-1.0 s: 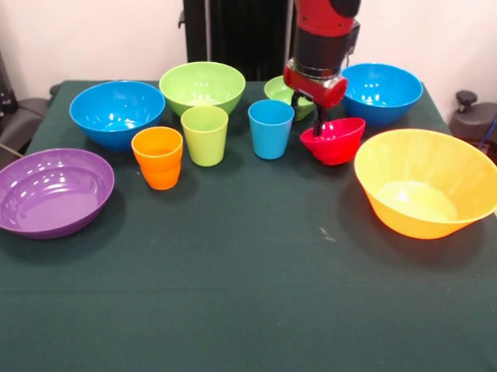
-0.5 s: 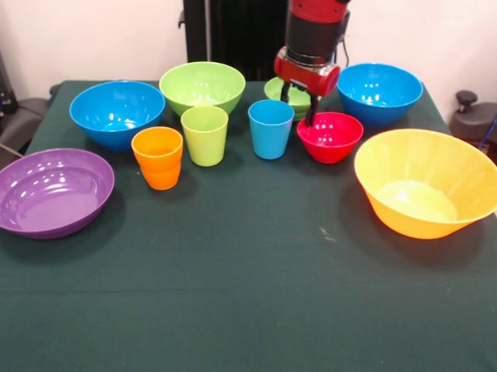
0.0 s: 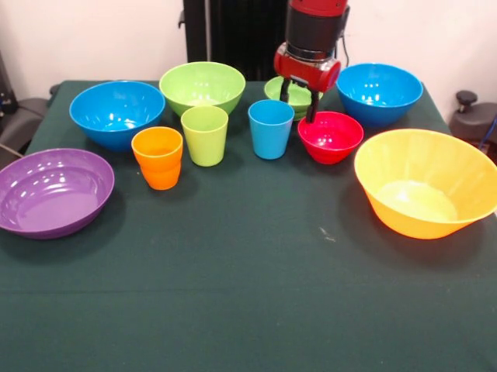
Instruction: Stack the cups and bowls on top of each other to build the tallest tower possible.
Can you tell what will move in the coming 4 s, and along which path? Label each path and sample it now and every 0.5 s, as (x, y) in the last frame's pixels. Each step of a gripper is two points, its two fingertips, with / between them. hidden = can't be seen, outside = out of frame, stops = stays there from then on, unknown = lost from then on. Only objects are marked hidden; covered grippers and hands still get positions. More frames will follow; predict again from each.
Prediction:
small red bowl: (330, 137) (330, 137) (330, 137) (328, 133) (321, 127) (321, 128) (324, 136) stops
gripper: (306, 122)/(287, 113) (309, 124)/(289, 116) (317, 126)/(297, 118) (304, 128)/(285, 120) (301, 129)/(282, 121) (305, 129)/(287, 121) (311, 130)/(291, 122) stops

